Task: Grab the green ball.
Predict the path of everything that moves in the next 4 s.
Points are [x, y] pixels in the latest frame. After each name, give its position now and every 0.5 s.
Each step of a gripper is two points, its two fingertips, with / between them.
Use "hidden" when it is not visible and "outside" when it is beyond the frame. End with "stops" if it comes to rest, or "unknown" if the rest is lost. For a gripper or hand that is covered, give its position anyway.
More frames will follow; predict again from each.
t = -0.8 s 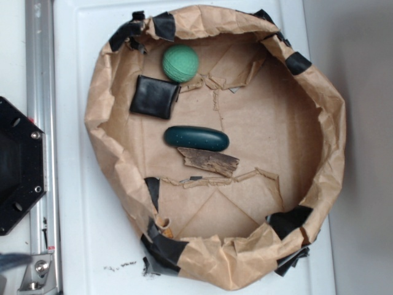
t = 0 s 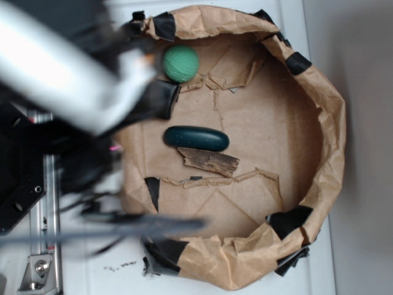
green ball: [181, 63] [181, 63] hidden hidden [182, 65] hidden [193, 80] [200, 101] [217, 119]
black leather wallet: [155, 97] [155, 97] [155, 97] [155, 97] [157, 97] [165, 101] [173, 109] [145, 105] [146, 104]
robot gripper: [107, 183]/[118, 104] [160, 137]/[190, 72] [166, 106]/[199, 53] [164, 90]/[195, 46] [166, 86]/[194, 47] [176, 93]/[199, 53] [187, 102]/[207, 61] [201, 127]/[213, 80] [220, 146]/[230, 96]

